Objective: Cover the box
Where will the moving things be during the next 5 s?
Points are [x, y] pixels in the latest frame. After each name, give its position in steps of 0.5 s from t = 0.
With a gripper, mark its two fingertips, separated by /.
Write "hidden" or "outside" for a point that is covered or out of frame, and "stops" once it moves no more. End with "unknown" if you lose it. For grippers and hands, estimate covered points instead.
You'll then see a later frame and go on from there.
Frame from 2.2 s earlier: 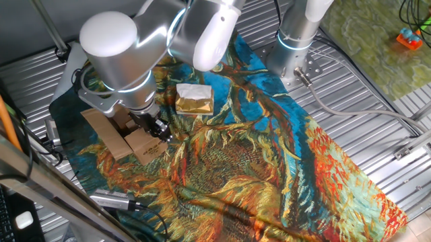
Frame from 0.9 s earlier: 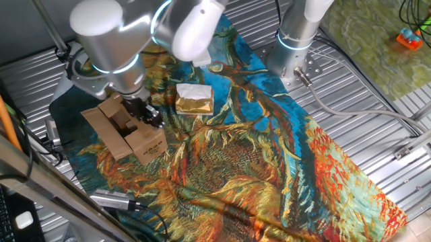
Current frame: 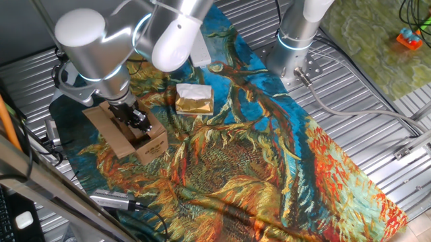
brown cardboard box: [130, 130] [132, 129] [135, 128] [140, 126] [147, 124] stops
gripper: [144, 131]/[130, 124] [146, 131]/[131, 124] [149, 131]/[135, 123] [156, 130]/[142, 122] [163, 130]/[151, 121] [167, 130]/[155, 121] [158, 129]/[145, 121] [151, 128]/[137, 120] [151, 122]/[141, 116] [152, 117]/[142, 112] [161, 111]/[151, 106]

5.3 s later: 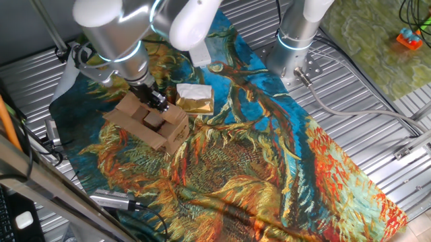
gripper: [162, 111]/[152, 106] [162, 114]/[148, 108] [160, 115]/[145, 107] [161, 124]/[147, 115] [165, 143]/[151, 133] [167, 147]/[153, 136] [165, 145]/[156, 138] [164, 146]/[155, 139] [165, 146]/[156, 138] [165, 146]/[156, 138] [169, 145]/[159, 137]

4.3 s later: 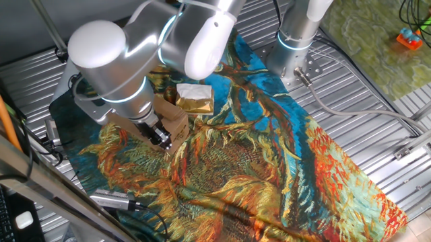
gripper: [165, 146]/[156, 138] [168, 145]/[159, 137] [168, 145]/[159, 137] [159, 151]/[149, 143] [153, 154]/[144, 147] [150, 156]/[140, 149] [147, 156]/[138, 149] [150, 149]/[140, 142] [151, 139]/[141, 132] [158, 128]/[149, 122] [165, 122]/[156, 116]

